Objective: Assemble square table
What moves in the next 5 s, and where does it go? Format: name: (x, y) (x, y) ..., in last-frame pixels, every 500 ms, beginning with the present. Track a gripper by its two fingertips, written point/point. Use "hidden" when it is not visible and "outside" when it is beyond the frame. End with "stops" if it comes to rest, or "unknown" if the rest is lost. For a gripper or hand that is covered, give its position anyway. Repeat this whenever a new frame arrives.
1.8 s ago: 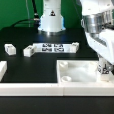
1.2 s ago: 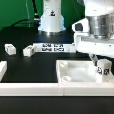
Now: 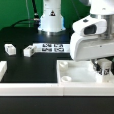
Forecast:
gripper: (97, 70)/(113, 67) (99, 69)/(109, 69) (99, 68)/(107, 71) (100, 67)/(105, 71) (103, 66)/(102, 70) (104, 64)/(102, 73) (107, 49)/(107, 56) (107, 49)/(108, 56) (100, 41)/(106, 46) (96, 42)/(108, 46) (80, 43)/(96, 44)

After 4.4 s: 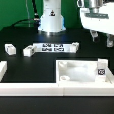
white table leg: (74, 48) (74, 48) (74, 48) (74, 48) (74, 48) (74, 48) (74, 48) (74, 48) (74, 48) (73, 45) (73, 40)
gripper: (97, 42)/(108, 46) (80, 43)/(95, 44) (79, 44)/(96, 44) (68, 44)/(84, 43) (65, 45)/(80, 45) (63, 44)/(77, 45) (66, 45)/(80, 46) (66, 46)/(80, 47) (68, 47)/(80, 48) (71, 47)/(76, 48) (70, 47)/(76, 48)

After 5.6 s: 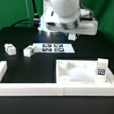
white table leg: (72, 35) (72, 35) (72, 34) (69, 36) (66, 42) (64, 49) (66, 59) (66, 64) (66, 67) stops
gripper: (70, 34)/(76, 35) (66, 34)/(74, 34) (69, 31)/(77, 31) (64, 31)/(74, 31) (61, 32)/(71, 32) (59, 44)/(70, 44) (61, 53)/(71, 53) (61, 59)/(71, 59) (61, 62)/(71, 62) (55, 62)/(76, 63) (55, 62)/(76, 63)

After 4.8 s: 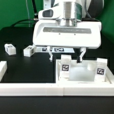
white table leg: (101, 70) (101, 70) (101, 70) (102, 70) (103, 69) (103, 69) (103, 69) (103, 69) (103, 69) (103, 69) (104, 71)
gripper: (55, 62)/(77, 63) (55, 60)/(77, 60) (55, 64)/(77, 63) (62, 63)/(72, 64) (62, 63)/(70, 65) (68, 63)/(70, 67) (63, 64)/(76, 68) (58, 65)/(79, 66) (60, 66)/(78, 65) (63, 65)/(73, 67) (67, 64)/(71, 67)

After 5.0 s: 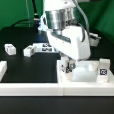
gripper: (67, 64)/(71, 67) (66, 63)/(72, 68) (60, 65)/(80, 67) (58, 66)/(80, 65) (63, 65)/(72, 66) (66, 65)/(68, 68) (67, 64)/(69, 68) (64, 64)/(82, 68) (58, 66)/(80, 65) (60, 68)/(75, 67) (62, 66)/(71, 68)

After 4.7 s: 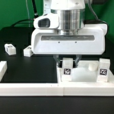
white table leg: (67, 70) (68, 68) (69, 68) (68, 69) (67, 70) (67, 70) (67, 70) (67, 70) (68, 70) (67, 70) (66, 70)
gripper: (62, 67)/(72, 67) (64, 64)/(70, 67) (68, 62)/(71, 66) (68, 61)/(71, 68) (62, 61)/(78, 68) (56, 66)/(78, 67) (58, 67)/(75, 66) (62, 66)/(71, 68) (66, 64)/(69, 68) (67, 64)/(66, 69) (68, 64)/(64, 68)

